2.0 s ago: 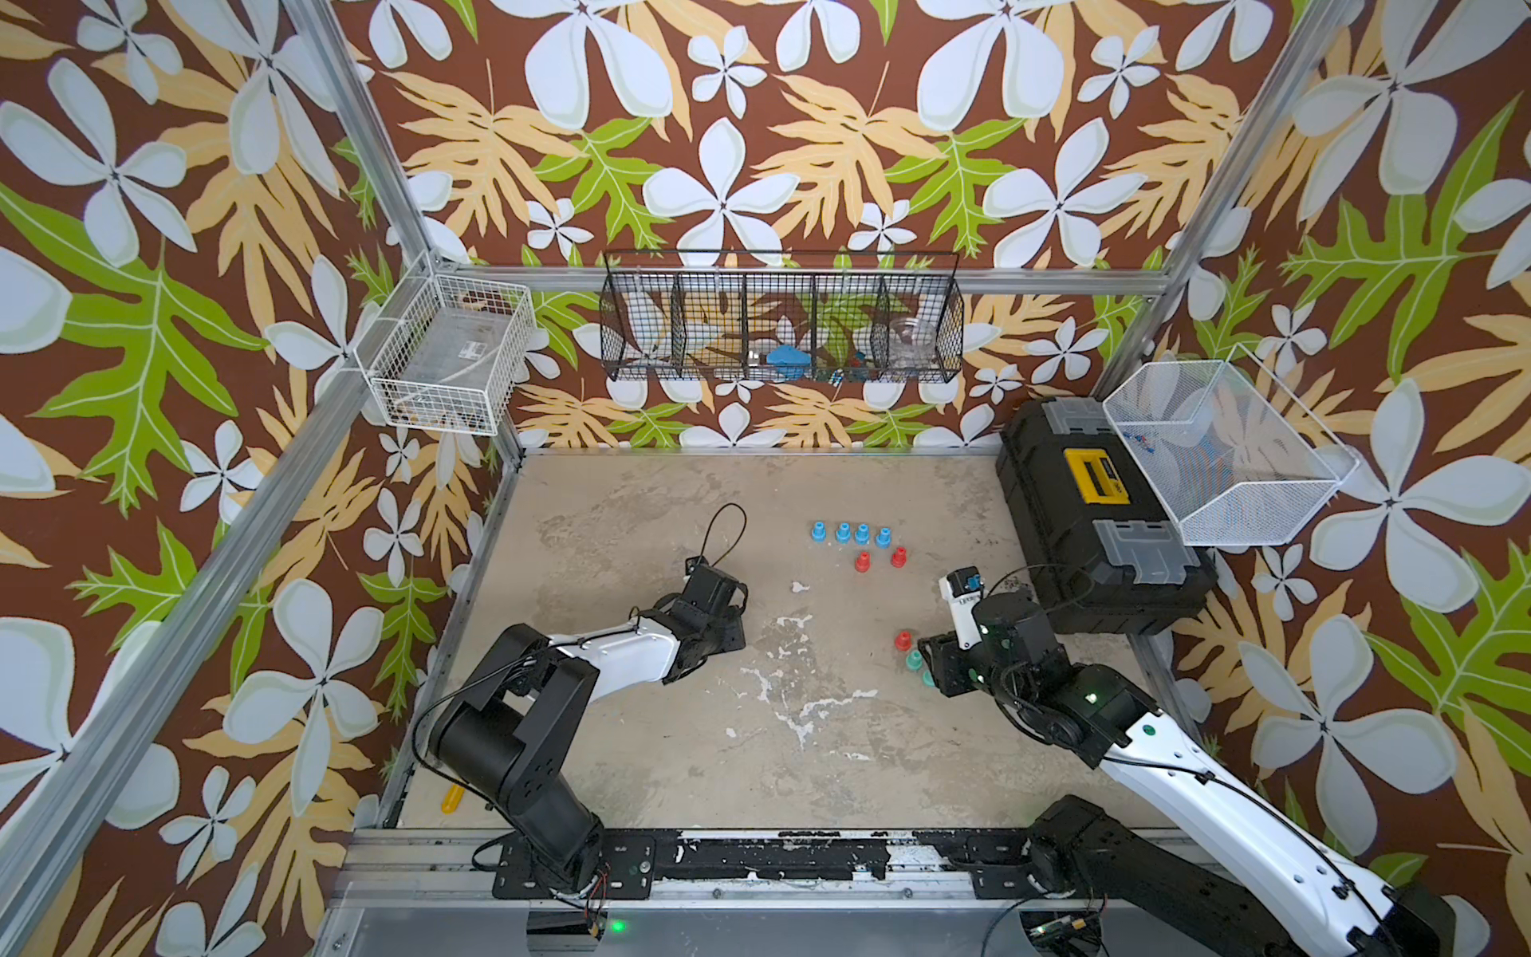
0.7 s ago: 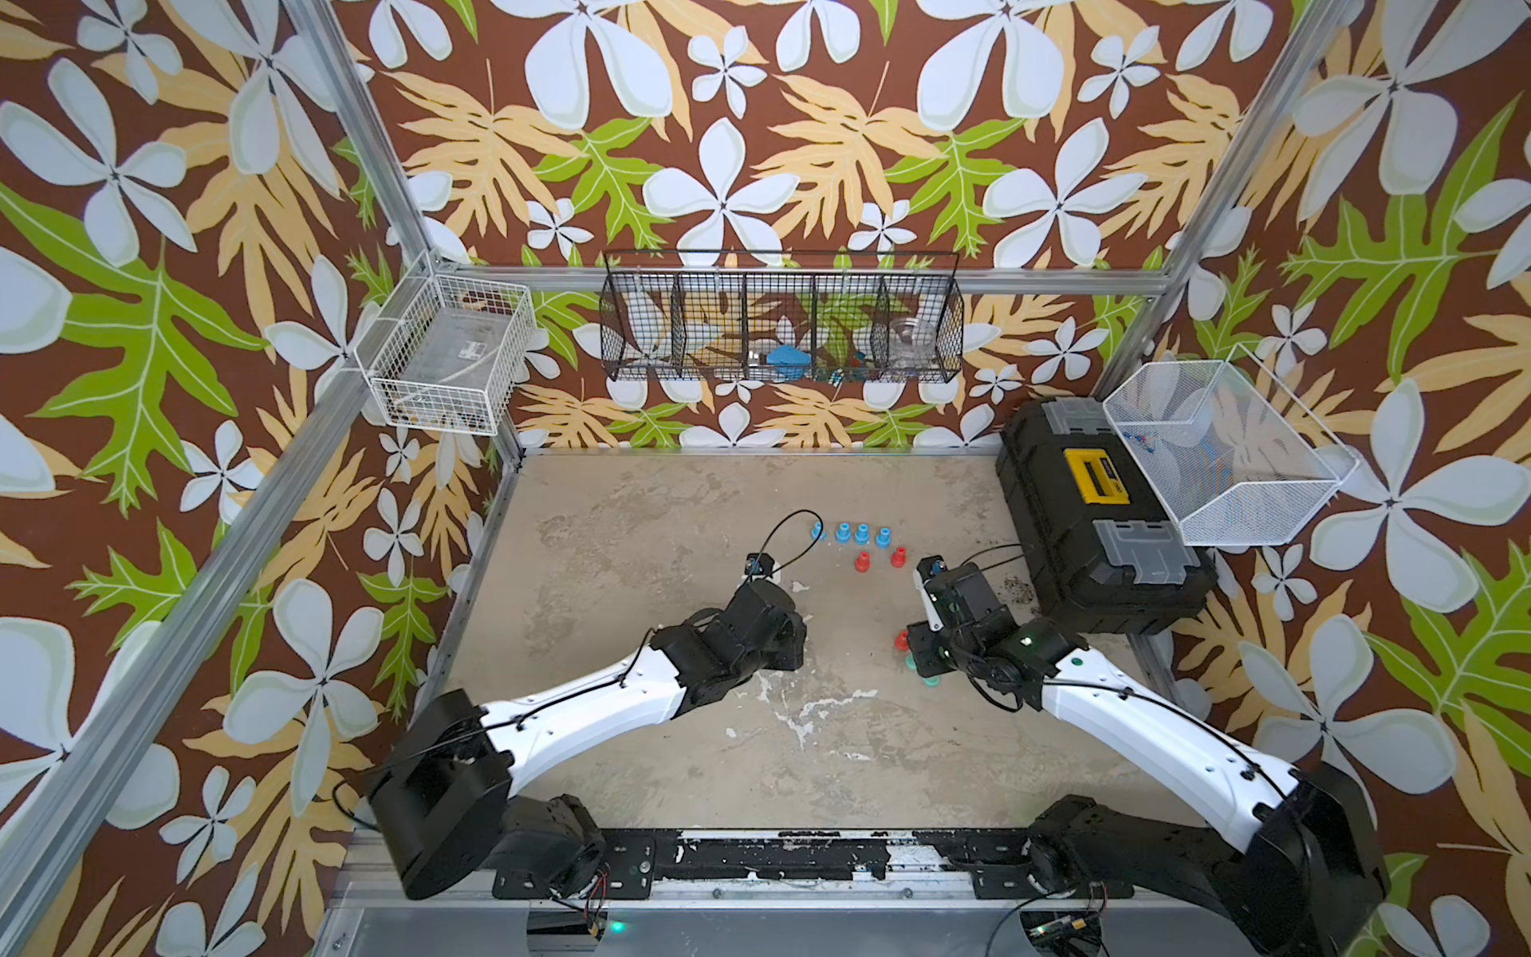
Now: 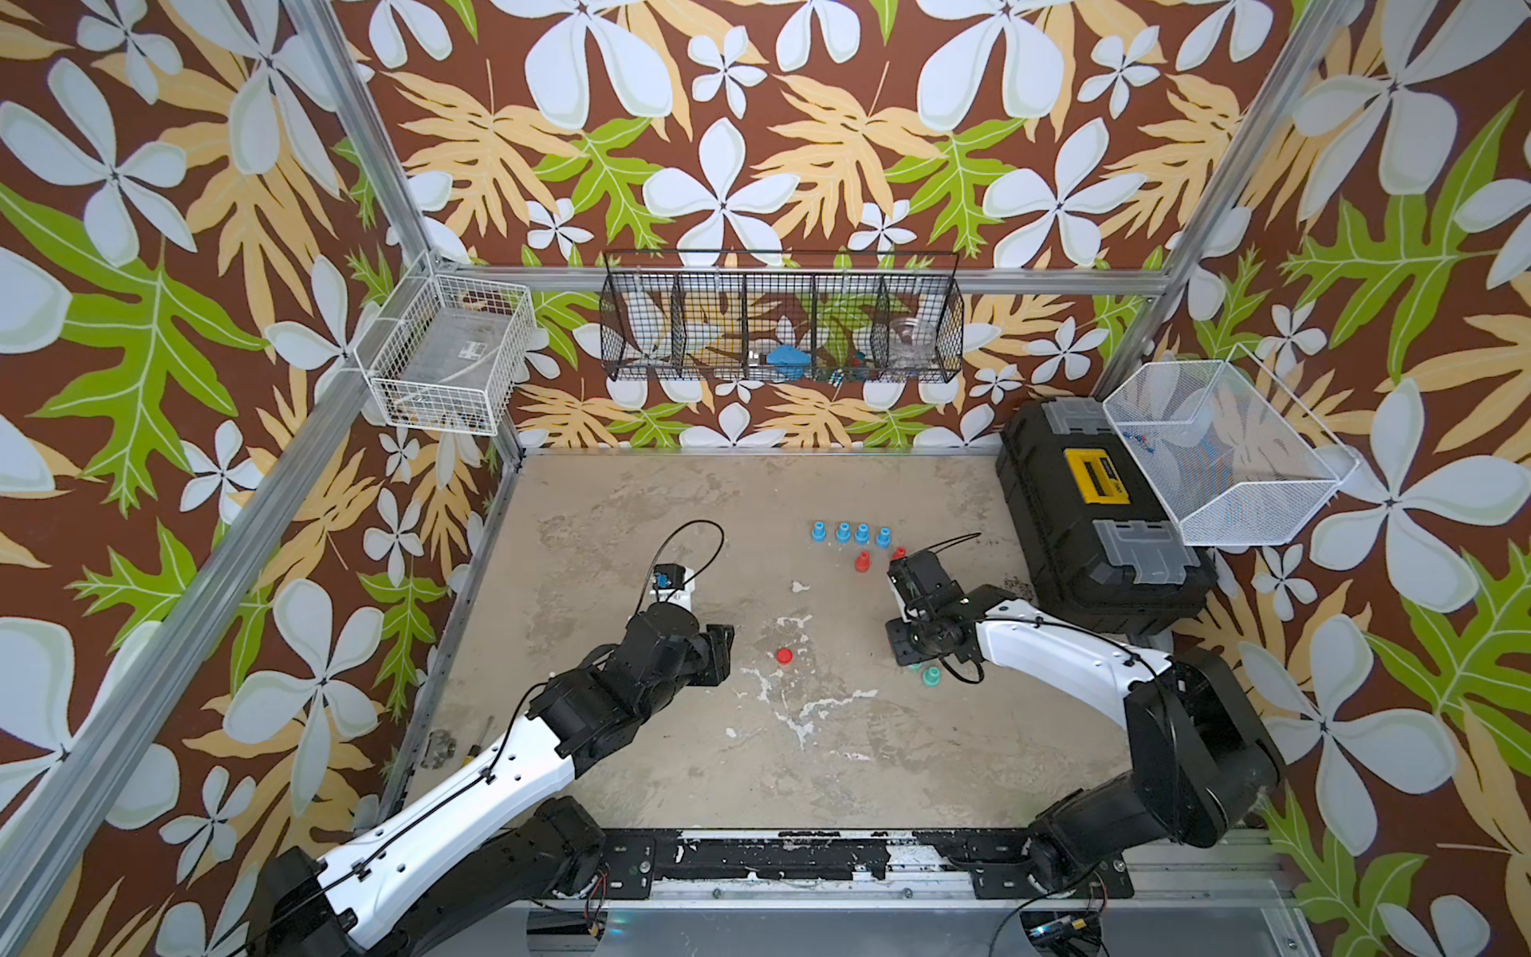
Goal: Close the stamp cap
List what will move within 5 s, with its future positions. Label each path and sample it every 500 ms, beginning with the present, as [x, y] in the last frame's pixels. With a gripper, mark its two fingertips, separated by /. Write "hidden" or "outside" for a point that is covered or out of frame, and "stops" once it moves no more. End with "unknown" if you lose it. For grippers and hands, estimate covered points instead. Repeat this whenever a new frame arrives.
robot's left gripper: [697, 631]/[733, 631] [685, 640]/[721, 640] [677, 643]/[714, 642] stops
robot's right gripper: [895, 645]/[919, 639] [892, 641]/[909, 637] [894, 630]/[901, 628] [875, 617]/[883, 615] [814, 650]/[821, 646] [776, 657]/[784, 652] [775, 653]/[782, 649] [780, 651]/[788, 647] [781, 653]/[788, 649] [782, 651]/[788, 647] [826, 625]/[834, 622]

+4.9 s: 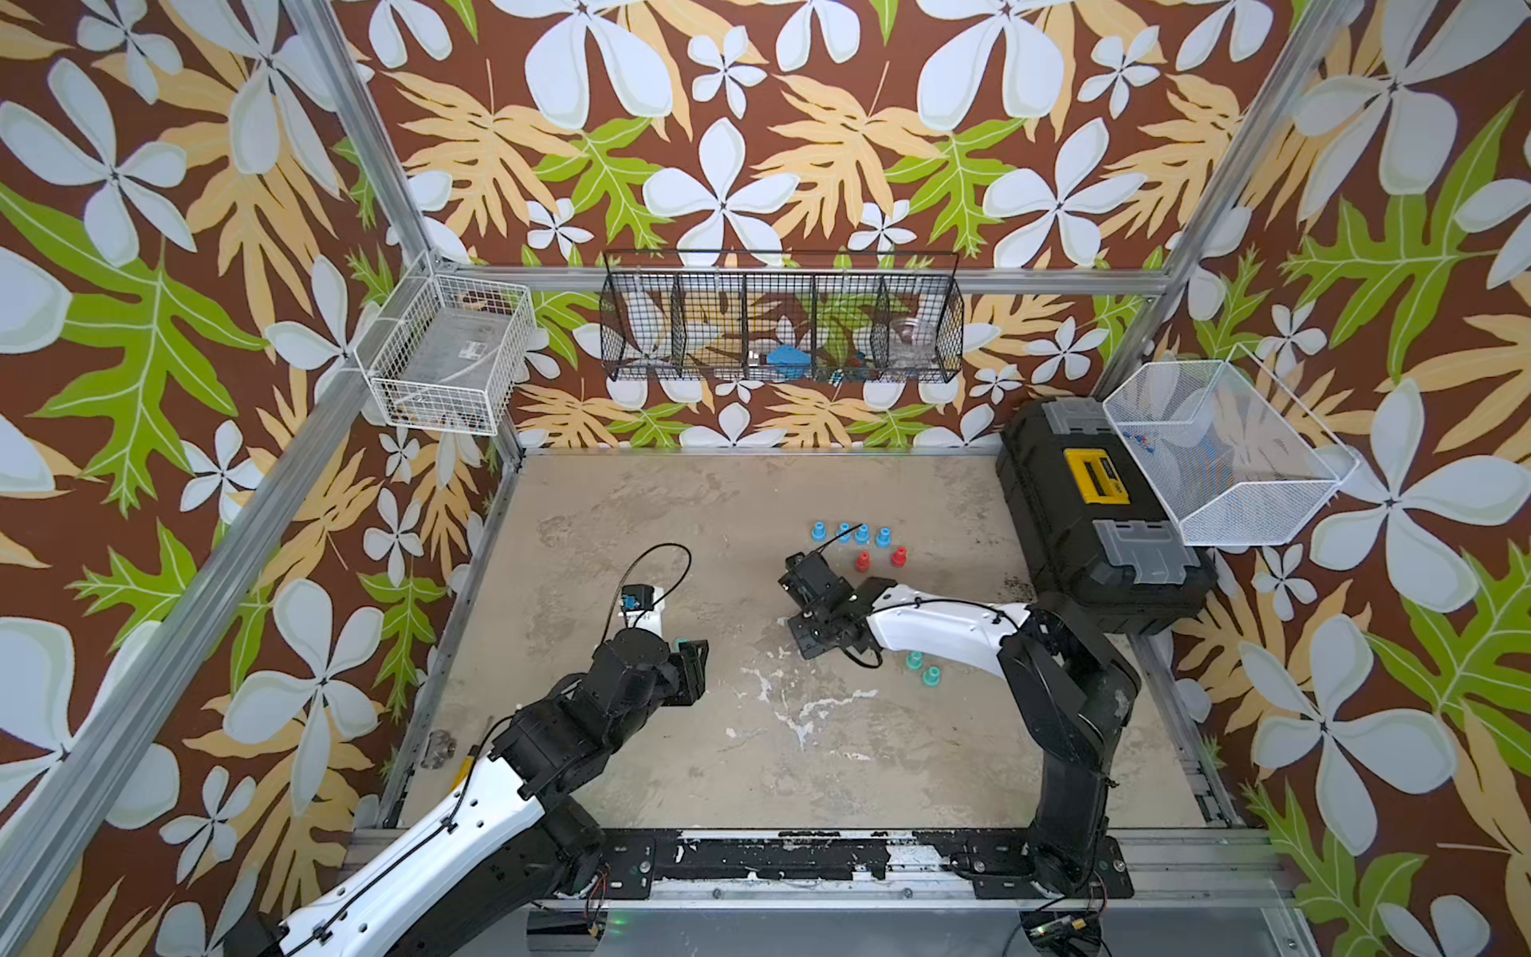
robot's left gripper: [669, 647]/[707, 645] [670, 647]/[707, 646] [669, 646]/[707, 645] [669, 646]/[707, 645] [669, 646]/[707, 645] [681, 655]/[717, 648] [686, 647]/[719, 639] [683, 645]/[715, 637] [702, 644]/[733, 639] [770, 653]/[802, 653] [767, 632]/[801, 633]
robot's right gripper: [812, 633]/[819, 629] [830, 592]/[837, 590] [826, 573]/[833, 570] [819, 565]/[834, 559] [829, 555]/[848, 548] [884, 605]/[907, 597] [904, 638]/[927, 630] [904, 641]/[927, 634] [904, 641]/[927, 634] [913, 647]/[936, 640] [909, 661]/[931, 655]

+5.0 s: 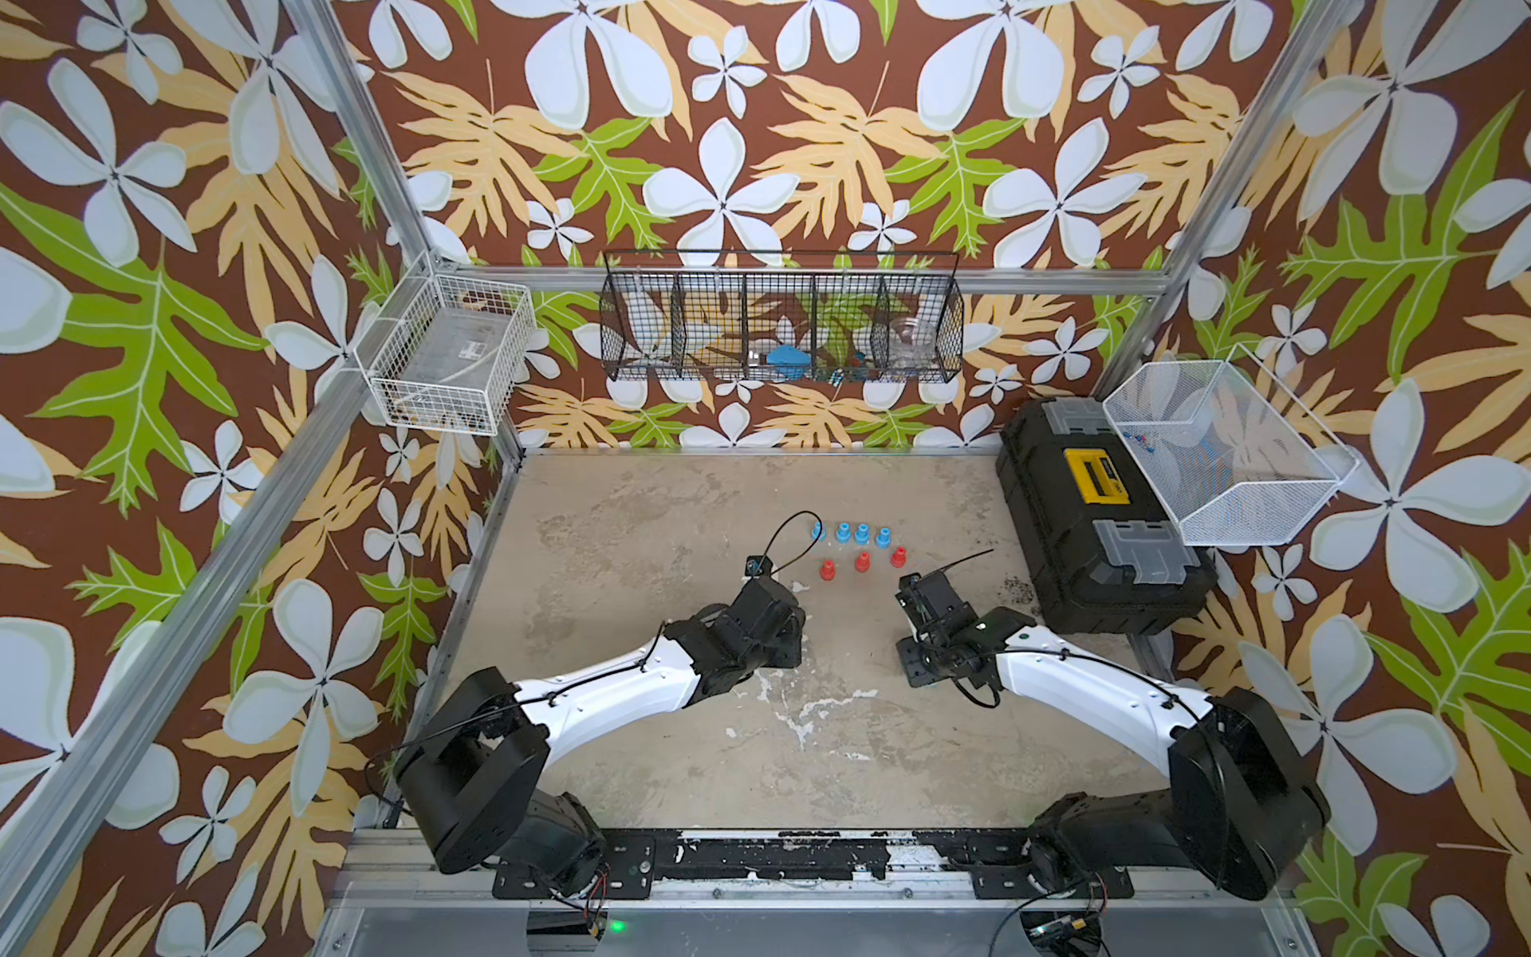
robot's left gripper: [767, 632]/[801, 633] [750, 628]/[785, 629] [709, 637]/[744, 635] [682, 653]/[717, 648] [668, 652]/[702, 645] stops
robot's right gripper: [909, 661]/[931, 655] [905, 662]/[924, 656] [904, 653]/[912, 651] [795, 630]/[803, 626] [762, 645]/[769, 641] [759, 647]/[766, 643] [761, 647]/[768, 643] [762, 649]/[769, 645] [795, 632]/[802, 628] [892, 611]/[899, 609] [886, 585]/[894, 584]

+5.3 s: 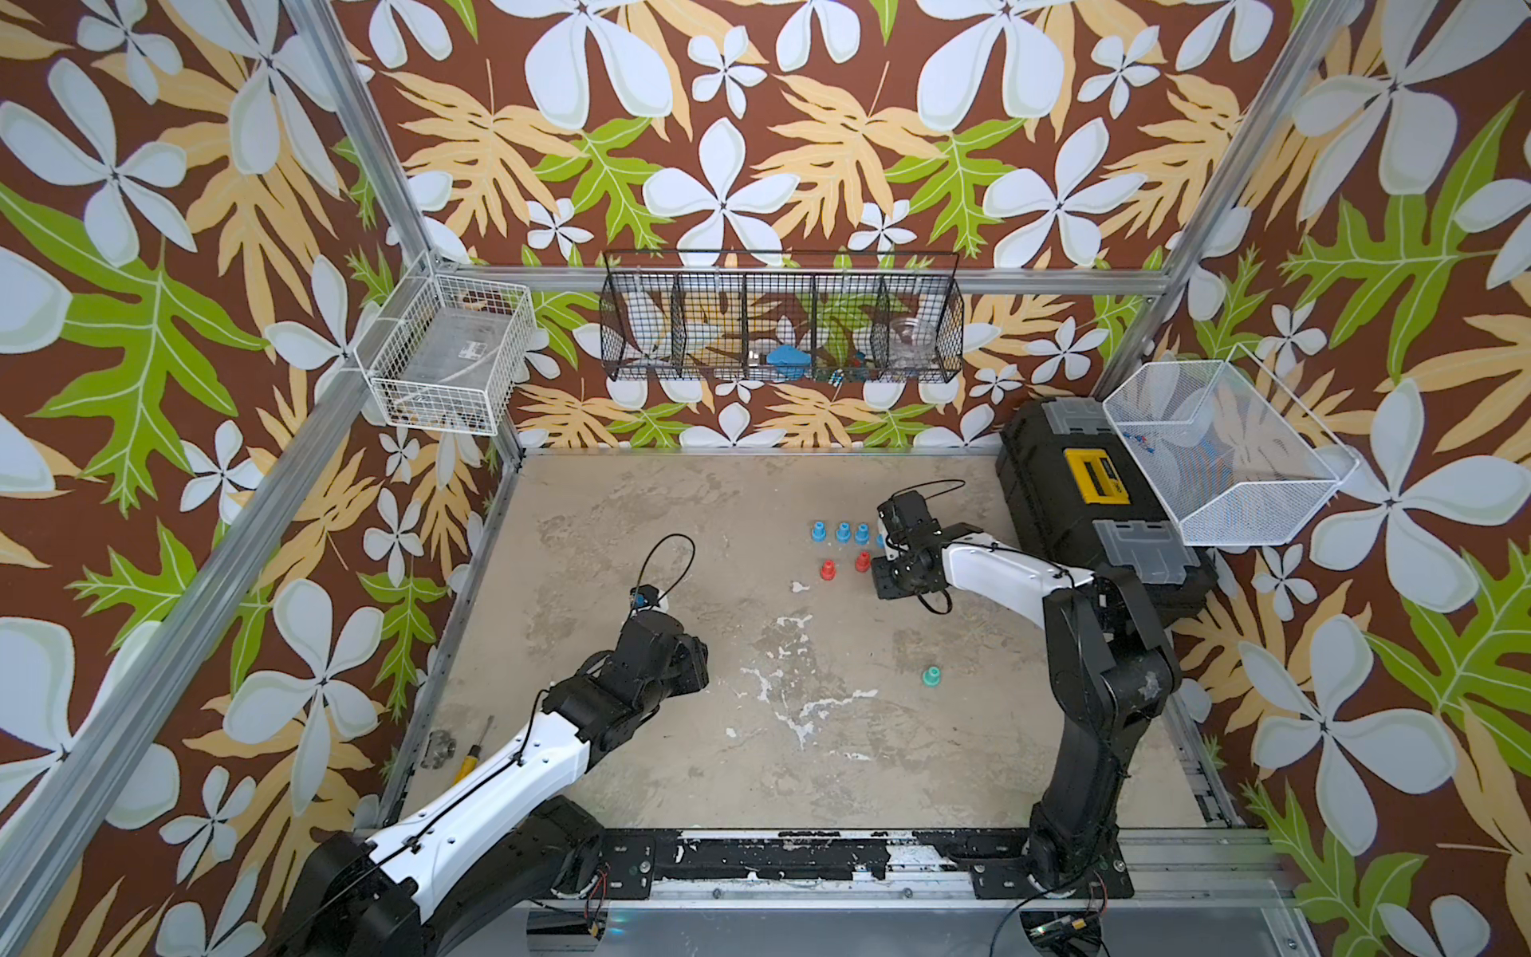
robot's left gripper: [671, 657]/[705, 649] [676, 656]/[710, 648] [687, 660]/[719, 652] [689, 662]/[720, 654] [726, 665]/[757, 661] [783, 667]/[815, 667] [781, 655]/[813, 655] [749, 644]/[784, 643] [717, 643]/[752, 640] [693, 650]/[729, 646] [681, 654]/[717, 649]
robot's right gripper: [885, 584]/[898, 582] [883, 577]/[906, 573] [912, 601]/[939, 596] [929, 619]/[956, 615] [933, 655]/[959, 653] [924, 668]/[949, 666] [920, 678]/[945, 677] [922, 673]/[944, 672] [923, 676]/[932, 676] [835, 649]/[843, 646] [768, 670]/[776, 666]

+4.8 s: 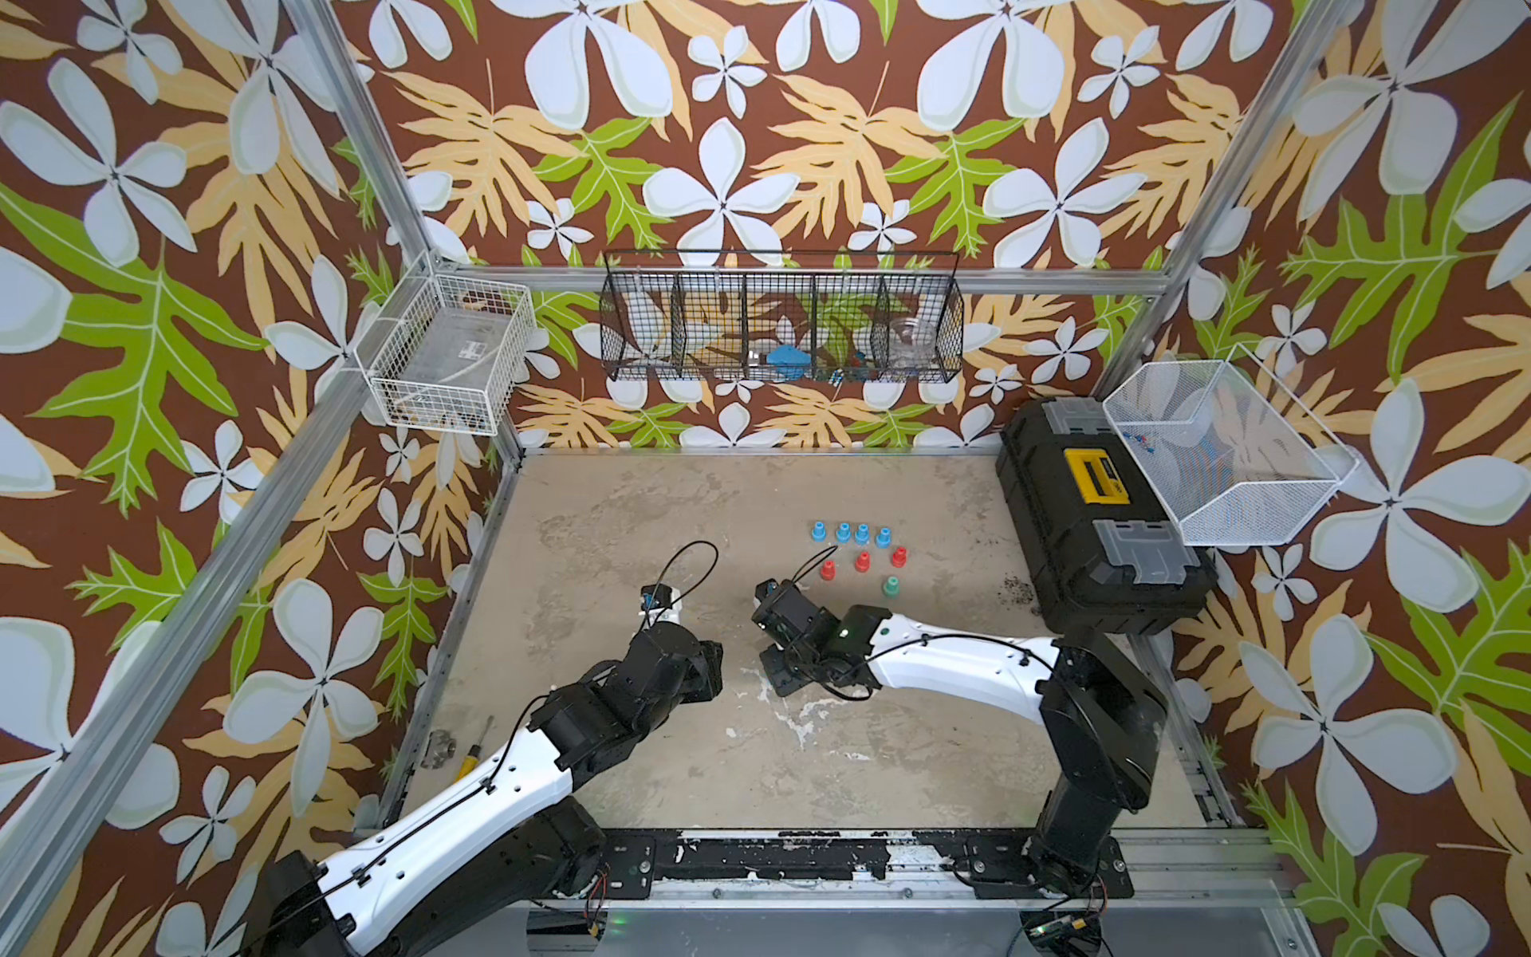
robot's right gripper: [776, 664]/[784, 660] [767, 673]/[775, 669] [768, 670]/[775, 666] [768, 672]/[776, 668] [772, 669]/[780, 665] [774, 665]/[782, 661] [831, 629]/[839, 627] [855, 596]/[863, 595] [850, 593]/[863, 590] [847, 589]/[871, 583] [850, 564]/[881, 557]

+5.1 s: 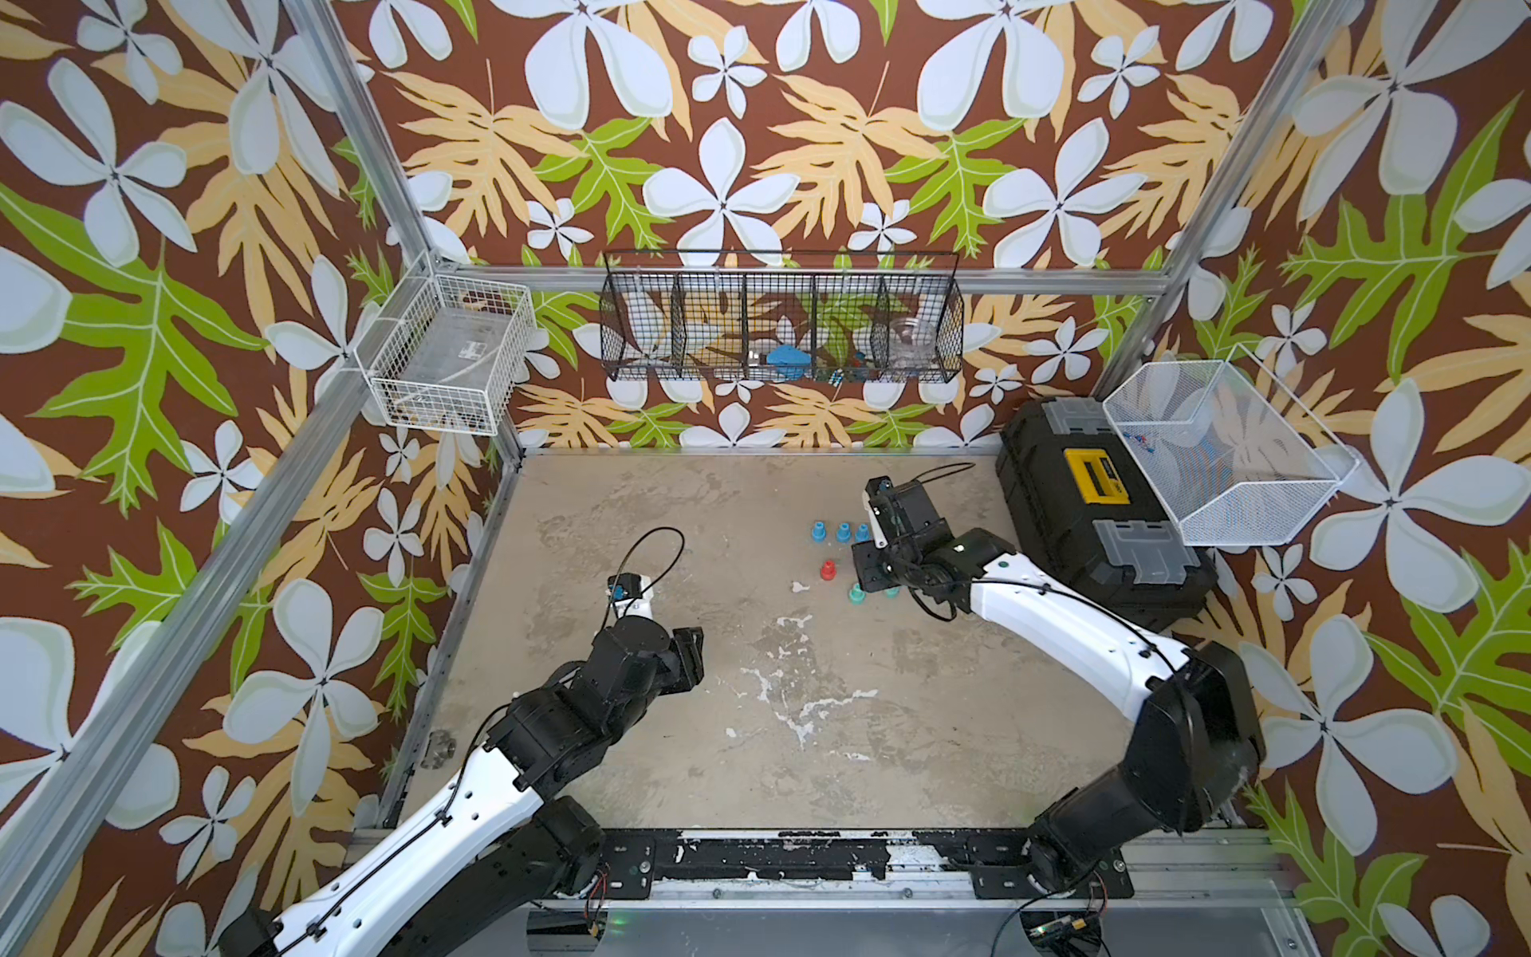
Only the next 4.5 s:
robot's left gripper: [661, 640]/[701, 633] [606, 628]/[655, 612] [549, 615]/[619, 589] [531, 625]/[593, 604] [545, 608]/[607, 592] [559, 589]/[621, 578] [565, 593]/[625, 581] [575, 581]/[636, 575] stops
robot's right gripper: [855, 562]/[888, 555] [925, 588]/[969, 586] [973, 620]/[1044, 626] [984, 637]/[1053, 646] [992, 611]/[1059, 623] [995, 590]/[1060, 604] [993, 596]/[1059, 608] [986, 571]/[1050, 579] [978, 581]/[1040, 586] [978, 581]/[1040, 586]

